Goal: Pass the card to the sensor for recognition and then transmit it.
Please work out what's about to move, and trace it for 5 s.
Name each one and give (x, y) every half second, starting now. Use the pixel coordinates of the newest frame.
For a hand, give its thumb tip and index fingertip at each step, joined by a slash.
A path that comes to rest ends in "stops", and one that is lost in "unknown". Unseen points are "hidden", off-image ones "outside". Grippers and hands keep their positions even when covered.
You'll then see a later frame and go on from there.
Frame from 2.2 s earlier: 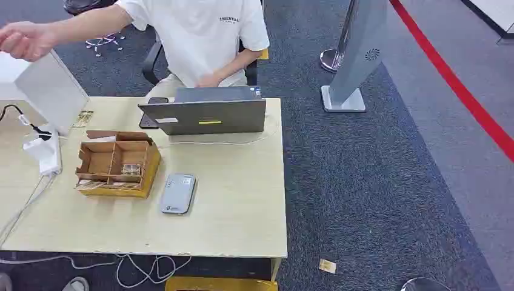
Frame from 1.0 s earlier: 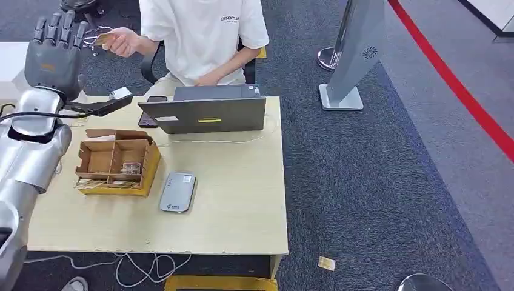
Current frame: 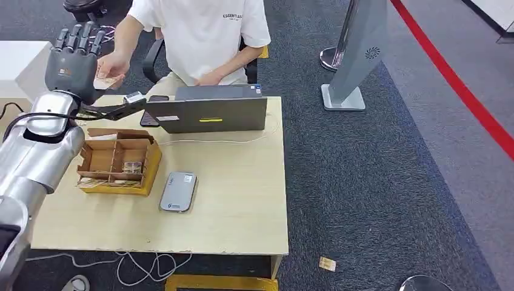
small card: (104, 83) (105, 77) (109, 72) (119, 72) (132, 75) (155, 98) (182, 156) (184, 164) (175, 178) (173, 186) (174, 187)
left robot hand: (103, 87)/(103, 31) (104, 79)/(106, 50) (107, 75)/(109, 63) (116, 76)/(118, 64) (130, 78)/(131, 67) (151, 101)/(153, 92) (179, 160)/(183, 151) (181, 168)/(185, 158) (174, 182)/(178, 172) (173, 189)/(178, 181) (174, 191)/(179, 181)
human hand on the left: (101, 77)/(110, 86) (106, 72)/(110, 79) (122, 72)/(129, 82) (134, 83)/(142, 95) (137, 97)/(143, 108) (137, 99)/(142, 109) (136, 98)/(142, 108) (135, 97)/(142, 108) (135, 97)/(142, 107) (139, 96)/(140, 106) (169, 98)/(147, 103)

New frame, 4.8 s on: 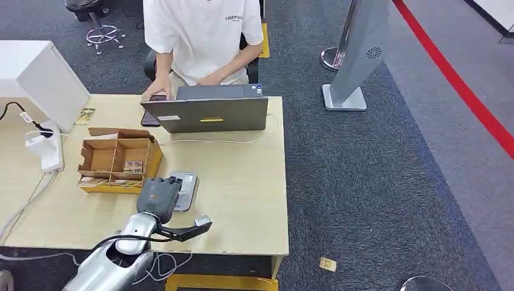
small card: (175, 187) (173, 187) (149, 148) (111, 107) (73, 66) (64, 59) (100, 59) (179, 84) (184, 83) (188, 82) (191, 82)
left robot hand: (175, 191)/(180, 182) (173, 191)/(177, 179) (148, 153)/(149, 144) (109, 113)/(109, 103) (70, 72)/(69, 61) (62, 65)/(60, 53) (73, 74)/(59, 30) (92, 87)/(72, 30) (107, 136)/(93, 85) (122, 186)/(114, 140) (124, 215)/(120, 173)
human hand on the left: (169, 98)/(147, 103) (169, 98)/(147, 104) (171, 98)/(153, 109) (124, 78)/(114, 87) (76, 57)/(76, 66) (65, 53)/(68, 63) (100, 55)/(86, 58) (184, 82)/(177, 89) (187, 81)/(180, 89) (191, 80)/(183, 88) (193, 79)/(186, 87)

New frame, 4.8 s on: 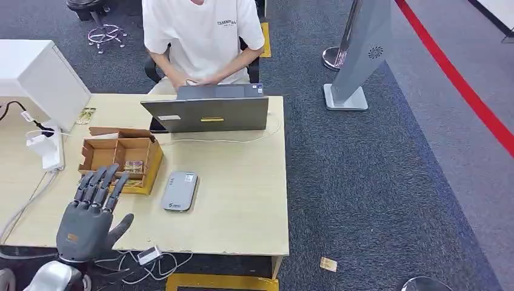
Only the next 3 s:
left robot hand: (131, 215)/(127, 174) (114, 215)/(110, 172) (98, 215)/(94, 171) (98, 217)/(94, 172) (99, 218)/(95, 174) (121, 197)/(118, 154) (134, 184)/(133, 141)
human hand on the right: (198, 81)/(195, 87) (199, 81)/(196, 86) (201, 80)/(197, 86) (200, 81)/(197, 87) (202, 82)/(199, 87) (209, 79)/(207, 86) (214, 78)/(211, 85)

